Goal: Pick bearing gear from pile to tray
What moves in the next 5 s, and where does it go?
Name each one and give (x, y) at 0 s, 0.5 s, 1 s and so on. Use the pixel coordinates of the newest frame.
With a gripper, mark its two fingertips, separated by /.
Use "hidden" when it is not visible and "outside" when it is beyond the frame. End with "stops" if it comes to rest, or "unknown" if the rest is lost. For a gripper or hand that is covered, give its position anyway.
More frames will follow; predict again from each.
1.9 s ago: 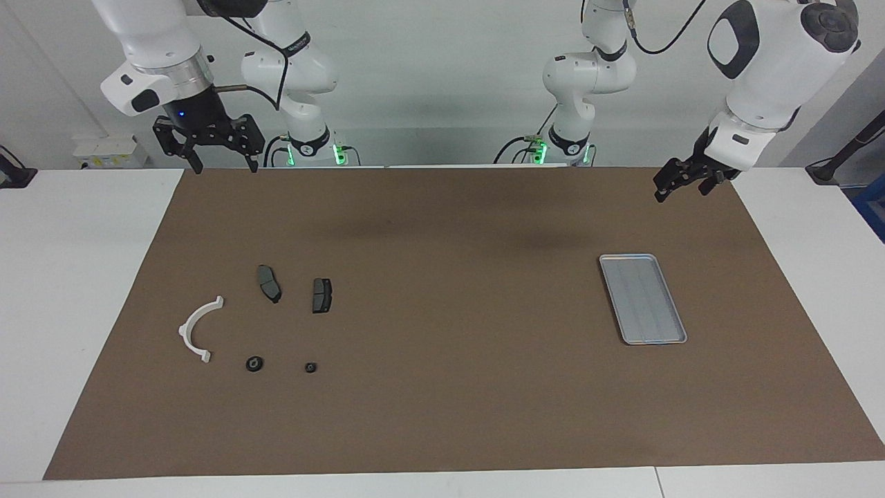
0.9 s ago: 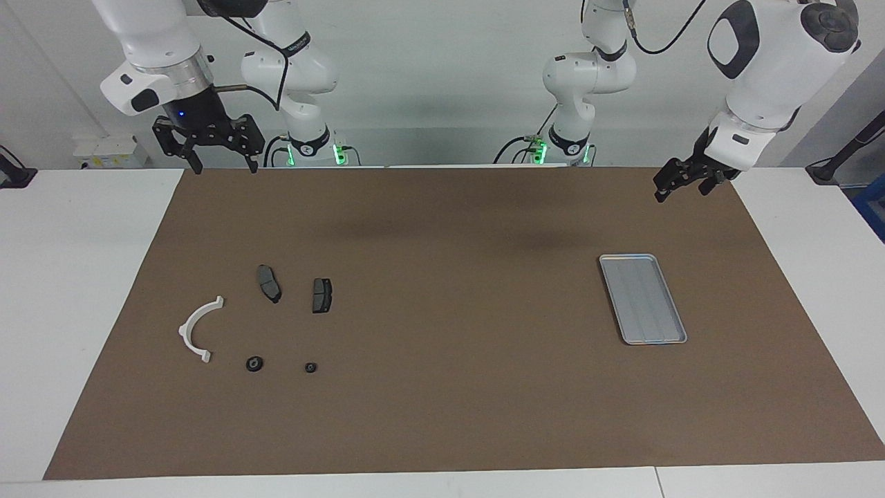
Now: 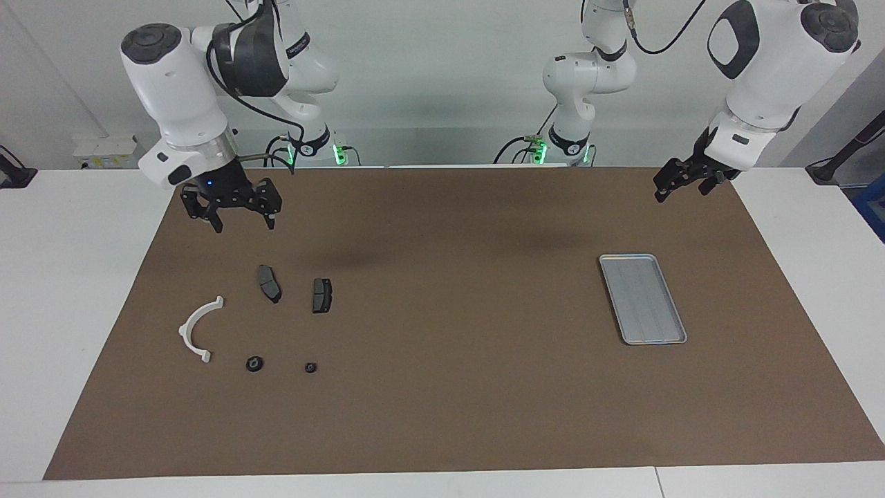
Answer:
small black bearing gear: (311, 368) (311, 368) (311, 368) (311, 368) (311, 368) (311, 368) (310, 368) (307, 369) (302, 358) (362, 290) (453, 247)
robot's right gripper: (223, 231)/(271, 228) (267, 286)/(310, 284) (275, 324)/(317, 323) (294, 352)/(334, 354) (288, 358)/(329, 360) (292, 361)/(325, 363) (298, 363)/(320, 364) (301, 366)/(311, 367) (299, 359)/(309, 360) (343, 281)/(354, 283) (459, 236)/(468, 241)

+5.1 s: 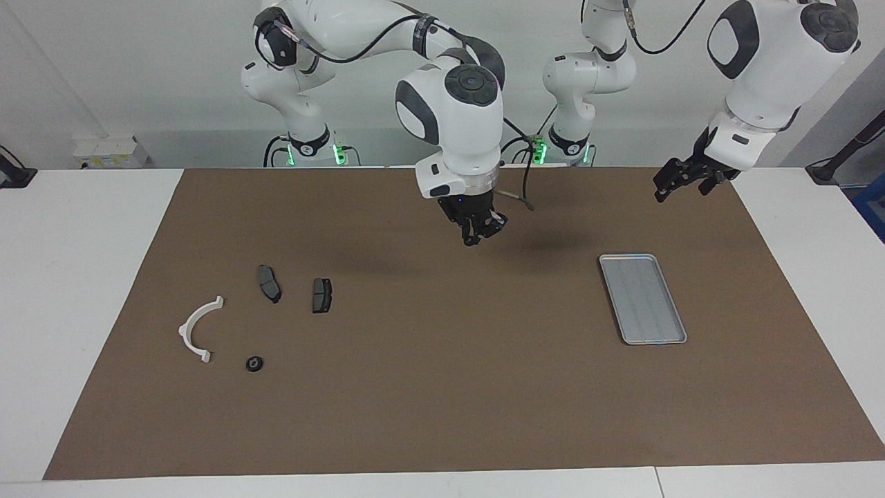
small black bearing gear: (470, 242) (499, 267) (501, 288) (497, 292) (495, 293) (495, 293) (495, 293) (495, 293) hidden (495, 293) (495, 293)
robot's left gripper: (662, 198)/(702, 191) (662, 198)/(702, 191) (662, 198)/(702, 191) (662, 198)/(702, 191) (662, 198)/(702, 191) (661, 198)/(702, 191) (610, 212)/(649, 202) (526, 260)/(563, 249) (482, 307)/(514, 293) (475, 304)/(506, 289) (482, 304)/(504, 293)
robot's right gripper: (468, 237)/(477, 242) (496, 261)/(503, 266) (498, 285)/(506, 289) (495, 289)/(502, 294) (469, 275)/(499, 294) (387, 278)/(430, 290) (259, 325)/(308, 322) (224, 352)/(270, 347) (228, 368)/(272, 363) stops

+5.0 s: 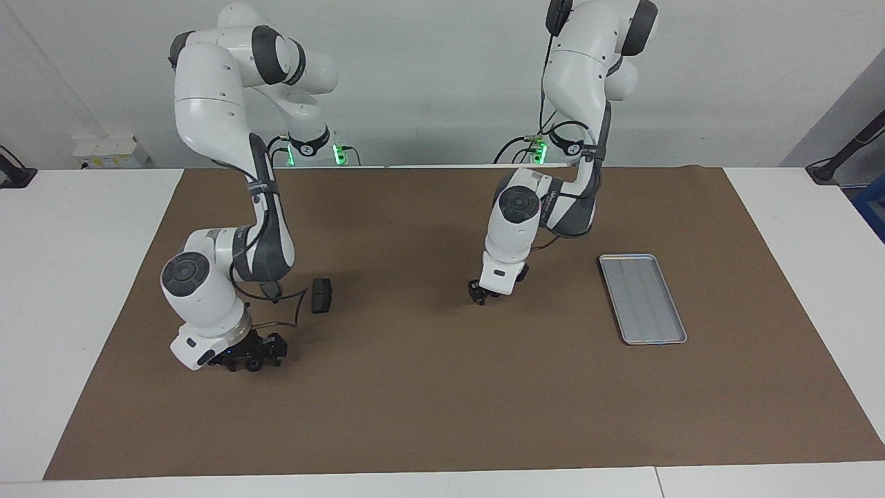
small black bearing gear: (495, 293) (495, 293) (492, 296) (539, 280) (621, 268) (632, 272) stops
large black bearing gear: (254, 364) (253, 364) (249, 365) (247, 341) (306, 262) (436, 219) (471, 242) (488, 273) (489, 280) stops
robot's left gripper: (482, 304)/(505, 293) (484, 303)/(503, 293) (490, 300)/(498, 296) (539, 283)/(547, 280) (627, 274)/(636, 274) (634, 274)/(643, 275) (628, 274)/(637, 274) (631, 272)/(639, 272) (629, 272)/(638, 272) (625, 272)/(643, 273) (559, 280)/(589, 275)
robot's right gripper: (234, 368)/(275, 363) (234, 366)/(261, 363) (240, 365)/(256, 363) (237, 344)/(253, 342) (307, 247)/(325, 248) (435, 211)/(450, 217) (467, 242)/(480, 249) (484, 271)/(495, 277) (484, 281)/(496, 287) (465, 268)/(495, 286) (405, 262)/(445, 277)

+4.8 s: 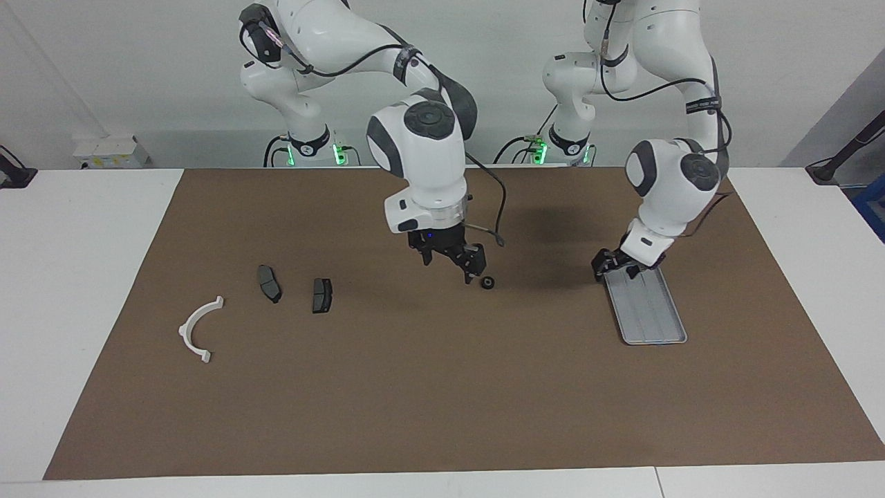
large black bearing gear: (488, 282) (488, 282) (488, 282) (488, 283) (490, 285) (545, 292) (603, 303) (641, 310) stops
robot's left gripper: (602, 279)/(633, 277) (490, 281)/(521, 272) (480, 295)/(505, 284) (476, 294)/(499, 283) (479, 292)/(493, 285) (545, 298)/(557, 293) (631, 307)/(645, 304) (639, 316)/(652, 314) stops
robot's right gripper: (432, 264)/(469, 281) (350, 264)/(393, 275) (272, 266)/(320, 266) (214, 221)/(266, 217) (186, 183)/(241, 179) (187, 180)/(240, 178) (190, 184)/(243, 182) stops

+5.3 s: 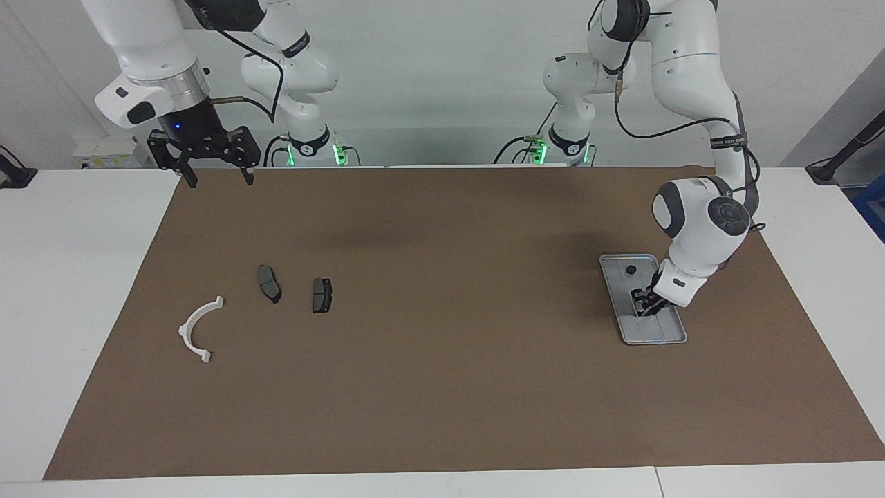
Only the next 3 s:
robot's left gripper: (642, 314)/(655, 312) (635, 314)/(663, 309) (665, 270)/(703, 263) (671, 213)/(712, 207) stops

